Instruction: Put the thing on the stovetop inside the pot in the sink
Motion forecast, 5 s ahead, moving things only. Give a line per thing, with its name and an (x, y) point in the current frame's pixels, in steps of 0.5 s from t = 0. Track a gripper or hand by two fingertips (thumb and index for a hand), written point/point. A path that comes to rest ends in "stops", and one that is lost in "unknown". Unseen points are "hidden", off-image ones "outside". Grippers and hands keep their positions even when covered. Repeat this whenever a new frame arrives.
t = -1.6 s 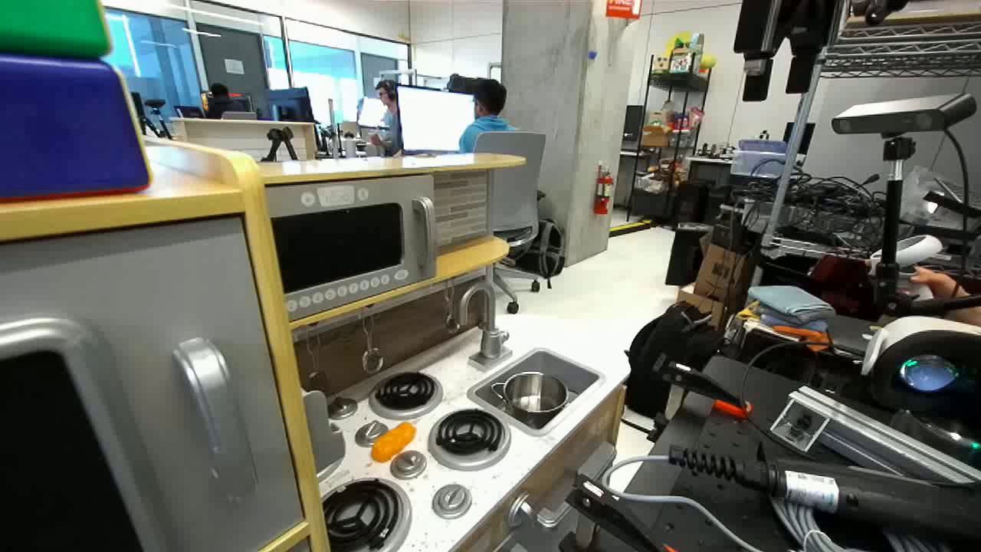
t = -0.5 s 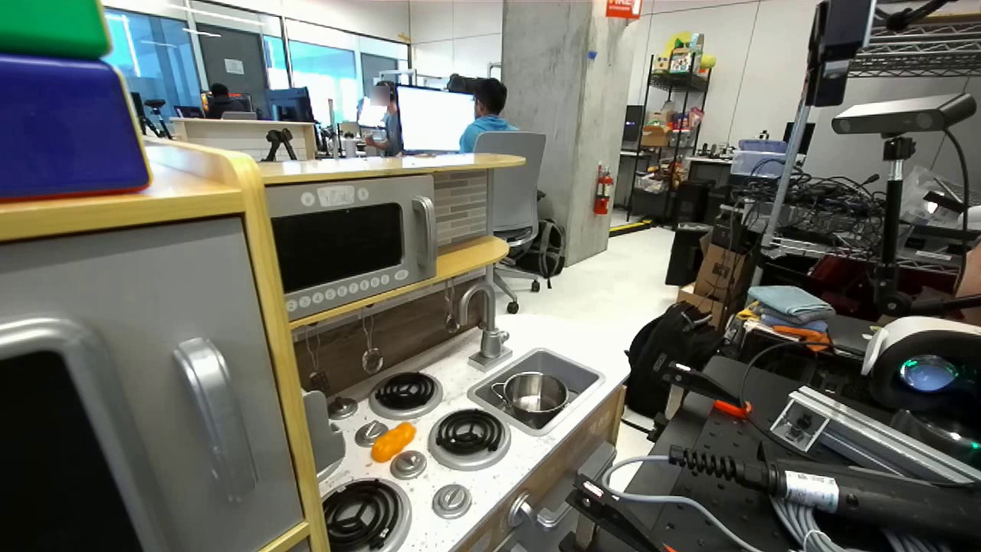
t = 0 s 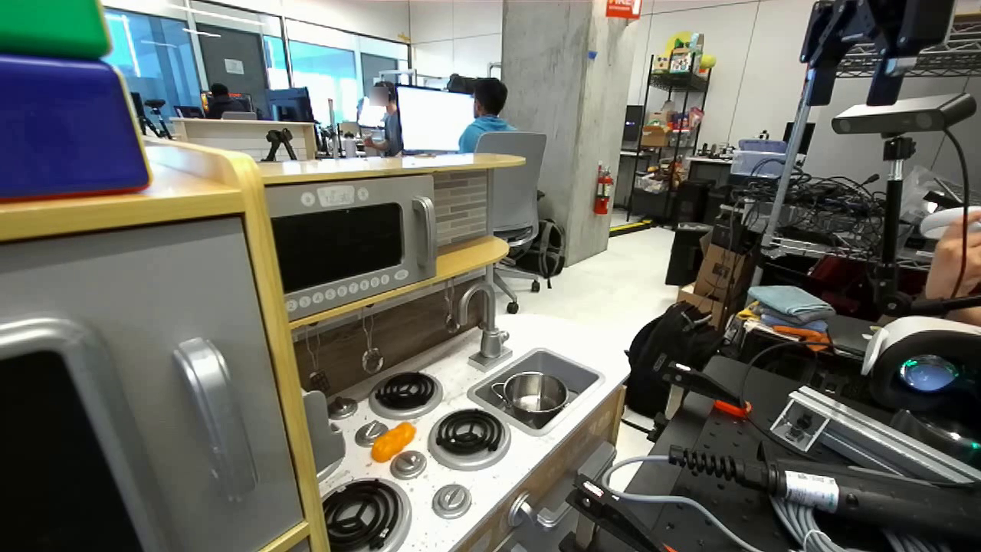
operator's hand: (953, 227)/(938, 242) (889, 276)/(868, 292) (832, 319)/(808, 336) outside (907, 239)/(897, 258) (928, 254)/(908, 265) (870, 319)/(857, 331) (875, 308)/(859, 321) (919, 271)/(900, 285) (874, 304)/(858, 320) (861, 320)/(846, 337)
gripper: (823, 104)/(881, 105) (805, 103)/(877, 103) (710, 174)/(765, 191) (593, 258)/(615, 290) (519, 306)/(520, 339) (526, 290)/(541, 324) (484, 328)/(481, 369) (461, 361)/(449, 403) (452, 370)/(439, 412) (435, 367)/(426, 412) (413, 413)/(389, 459)

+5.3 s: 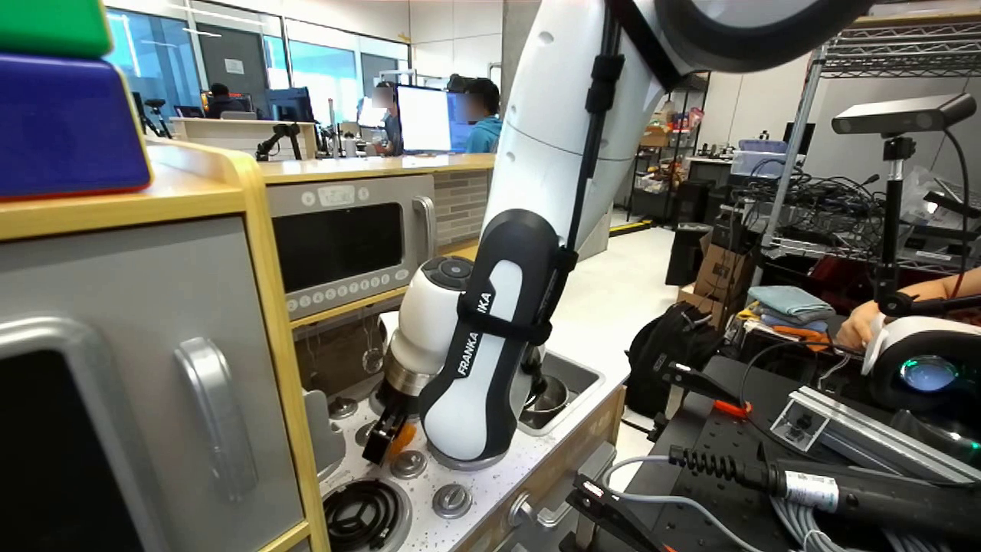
operator's hand: (855, 319)/(838, 337) (867, 282)/(846, 297) (878, 253)/(852, 270) (879, 248)/(852, 265) (868, 267)/(842, 284) (868, 277)/(844, 295) (869, 287)/(847, 306) (870, 293)/(851, 311) (878, 284)/(859, 301) (910, 253)/(888, 270) (938, 225)/(914, 241)
gripper: (403, 412)/(377, 456) (401, 407)/(374, 450) (405, 406)/(382, 450) (405, 403)/(395, 445) (419, 395)/(414, 435) (405, 406)/(403, 447) (401, 411)/(399, 453) (405, 415)/(402, 455) (420, 440)/(418, 457) (419, 437)/(419, 438) (425, 413)/(425, 413)

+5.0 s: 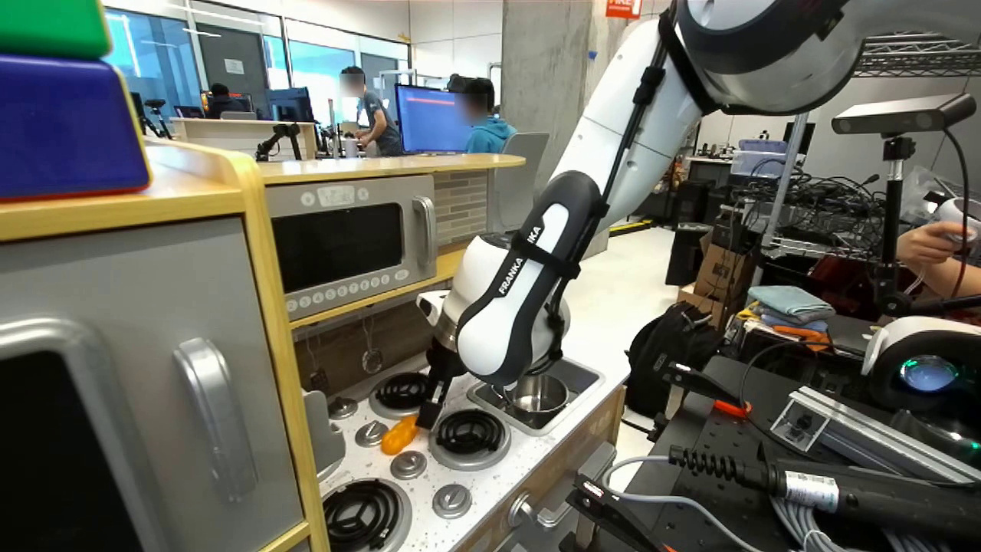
operator's hand: (938, 225)/(914, 241) (937, 195)/(920, 219) (946, 196)/(923, 218) (948, 208)/(923, 231) (925, 225)/(899, 248) (895, 243)/(870, 266) (869, 259)/(845, 282) (869, 255)/(848, 279) (871, 255)/(851, 281) (872, 255)/(854, 282) (878, 247)/(862, 274)
gripper: (425, 413)/(425, 413) (432, 400)/(428, 413) (432, 401)/(430, 423) (427, 388)/(437, 428) (427, 389)/(437, 429) (411, 390)/(424, 432) (409, 392)/(420, 434) (412, 398)/(421, 438) (403, 406)/(412, 446) (402, 417)/(411, 451) (407, 431)/(411, 447)

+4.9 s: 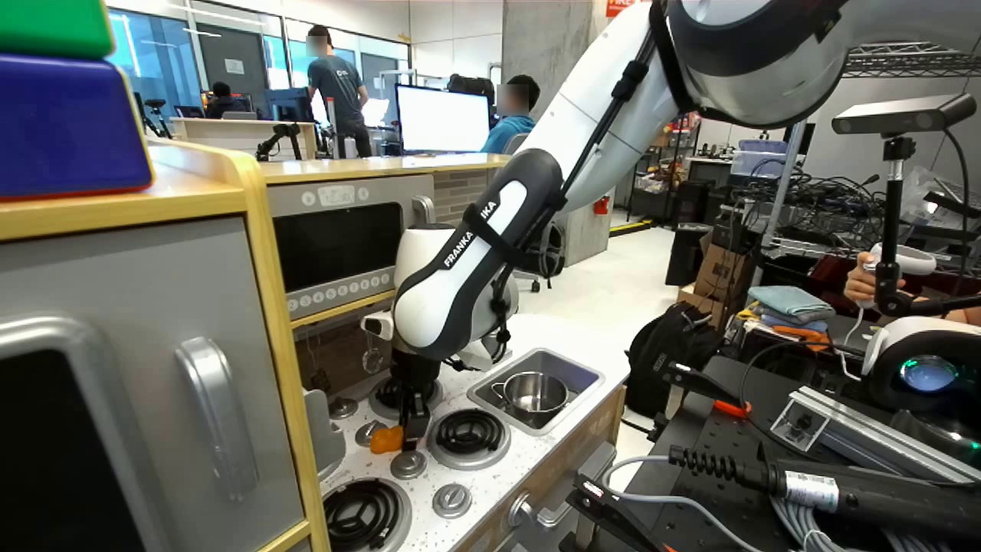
orange toy food: (392, 439) (395, 436) (441, 405) (480, 389) (494, 391) (505, 385) (507, 381) (496, 365) (510, 373) (530, 386) (540, 394)
operator's hand: (869, 255)/(854, 282) (934, 204)/(910, 228) outside (914, 267)/(897, 281) (898, 285)/(880, 299) (924, 257)/(907, 272) (942, 215)/(926, 234) (964, 194)/(954, 214) (961, 213)/(949, 231) (952, 242)/(937, 257) (941, 253)/(924, 268)
gripper: (407, 431)/(411, 447) (408, 430)/(411, 447) (450, 400)/(453, 416) (493, 387)/(494, 401) (506, 389)/(501, 402) (518, 383)/(510, 396) (519, 383)/(510, 394) (505, 364)/(496, 374) (527, 365)/(519, 376) (563, 377)/(557, 389) (553, 394)/(546, 407)

